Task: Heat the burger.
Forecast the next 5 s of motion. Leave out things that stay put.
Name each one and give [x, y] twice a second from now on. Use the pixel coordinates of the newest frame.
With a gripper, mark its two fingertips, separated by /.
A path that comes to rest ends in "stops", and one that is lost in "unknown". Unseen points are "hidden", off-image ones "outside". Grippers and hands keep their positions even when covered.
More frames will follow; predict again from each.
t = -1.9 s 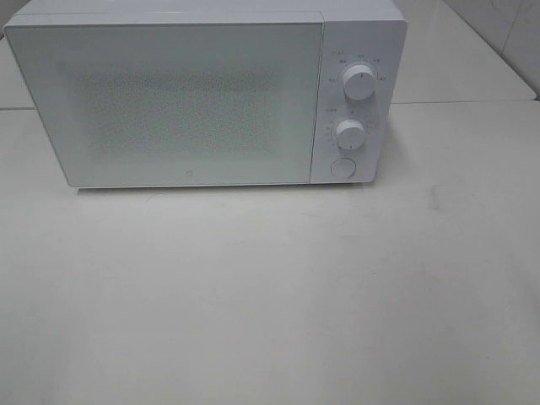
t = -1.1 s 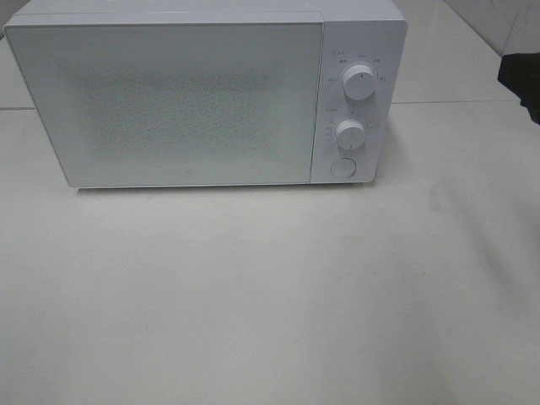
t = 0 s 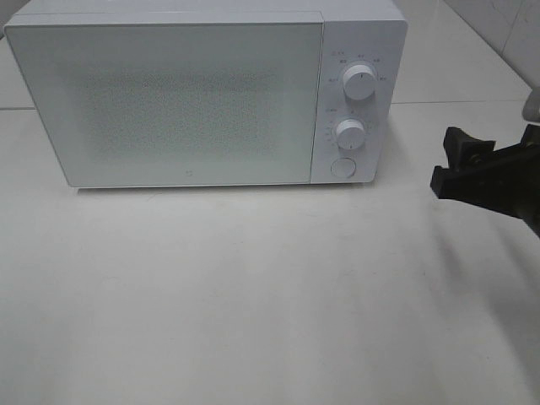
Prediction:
right gripper: [451, 132]/[464, 139] [402, 157]/[417, 165] [376, 165]/[392, 172] [383, 162]/[396, 170] [388, 182]/[394, 193] [384, 188]/[386, 200] [366, 172]/[368, 184] [347, 166]/[349, 176] [339, 165]/[339, 173] stops

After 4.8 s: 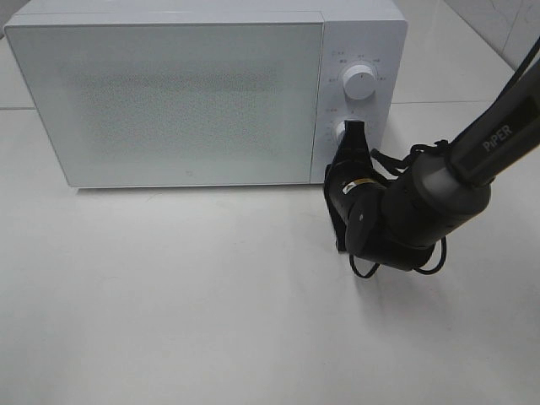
white microwave door: [172, 105] [172, 105] [172, 105] [168, 119] [139, 154] [109, 180] [101, 186] stops
right gripper: [336, 165]/[337, 173] [338, 164]/[339, 172] [340, 164]/[341, 171] [340, 163]/[340, 170] [339, 162]/[340, 170] [338, 160]/[339, 169] [333, 162]/[335, 170] [321, 184]/[319, 193] [330, 233]/[336, 239] [360, 282]/[378, 283] [386, 294]/[389, 307]

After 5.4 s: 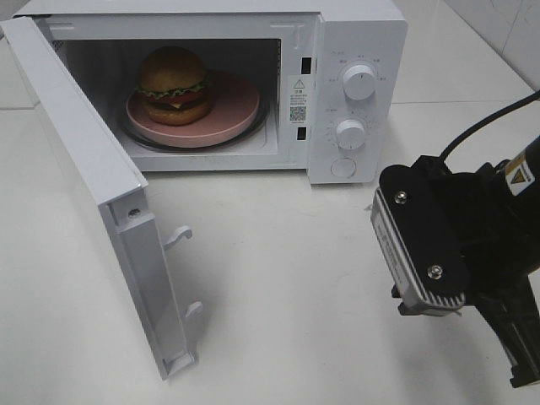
pink plate: [193, 108] [193, 108] [193, 108] [193, 108] [193, 108] [193, 108] [193, 108] [193, 108] [193, 108] [193, 108] [204, 106]
right gripper: [394, 293]/[401, 310] [401, 240]/[422, 291] [388, 198]/[423, 275] [312, 156]/[343, 224] [272, 143]/[296, 203] [232, 129]/[250, 181] [211, 120]/[222, 168] [200, 116]/[205, 159] [196, 116]/[199, 153] [202, 120]/[206, 149] [212, 126]/[214, 142]

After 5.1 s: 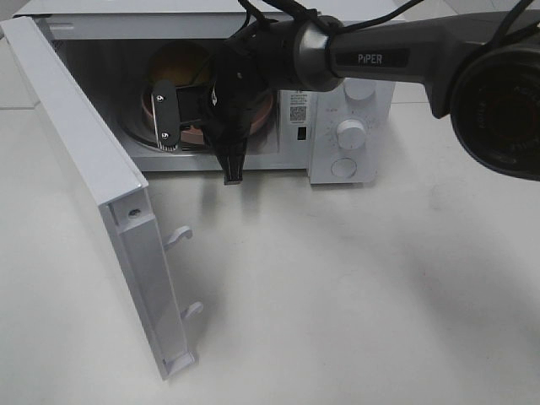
pink plate: [207, 105] [210, 106] [206, 118] [201, 123] [211, 142] [232, 152] [259, 164] [298, 186] [358, 225] [444, 220] [514, 197]
burger: [185, 81] [199, 80] [192, 92] [182, 94] [186, 118] [208, 125] [234, 134] [273, 149] [328, 182] [415, 173] [496, 149]
right gripper: [214, 127]/[216, 140] [217, 129]/[219, 142] [225, 142]/[227, 154] [234, 147]/[235, 159] [248, 166]/[249, 178] [273, 179]/[275, 191] [309, 195]/[311, 209] [348, 233]/[352, 246] [407, 289]/[416, 305] [494, 283]/[503, 298] [535, 257]/[536, 271]

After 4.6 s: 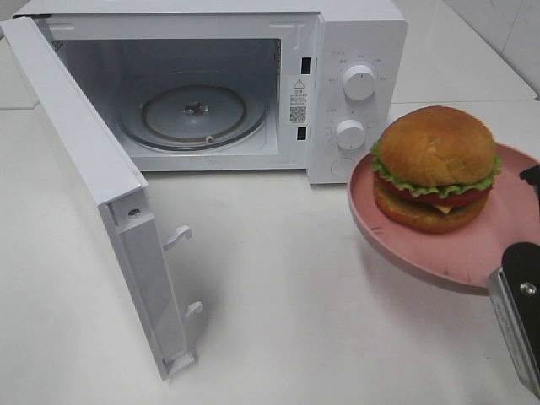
pink plate: [462, 216] [527, 192] hidden hidden hidden hidden hidden hidden hidden [538, 287] [538, 287]
burger: [435, 169] [511, 143] hidden hidden hidden hidden hidden hidden hidden hidden hidden
right gripper: [513, 278]/[521, 294] [538, 251]/[538, 266] [538, 253]/[538, 268] [538, 263]/[538, 278] [538, 271]/[538, 286] [534, 274]/[538, 288] [528, 277]/[531, 293] [532, 284]/[526, 303] [537, 290]/[522, 312] [538, 295]/[518, 320] outside

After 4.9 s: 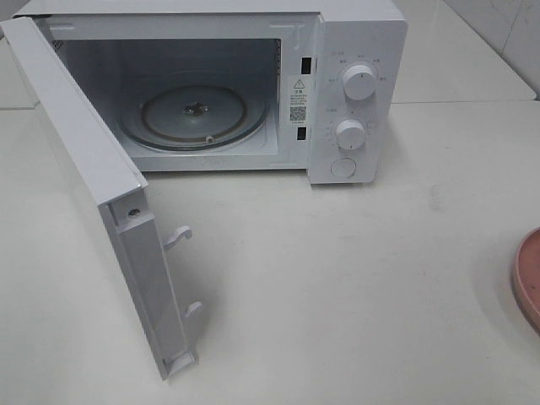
white microwave door: [101, 186] [101, 186] [101, 186] [101, 186] [101, 186] [101, 186] [101, 186] [101, 186] [101, 186] [109, 177] [148, 136]
left gripper: outside outside outside outside outside outside outside outside outside [45, 140]/[57, 139] [129, 117]/[141, 115]

